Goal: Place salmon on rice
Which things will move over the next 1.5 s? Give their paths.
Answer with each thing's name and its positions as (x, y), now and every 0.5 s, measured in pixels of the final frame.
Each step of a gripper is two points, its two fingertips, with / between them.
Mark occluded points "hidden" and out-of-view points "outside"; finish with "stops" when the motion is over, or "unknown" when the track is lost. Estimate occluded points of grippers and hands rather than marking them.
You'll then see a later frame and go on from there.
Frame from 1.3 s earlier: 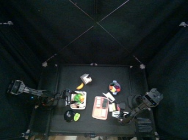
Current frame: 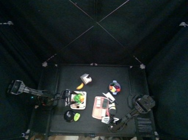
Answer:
red salmon slice: (108, 113) (104, 112) stops
right gripper: (106, 113)/(110, 114) (103, 112)/(107, 113) stops

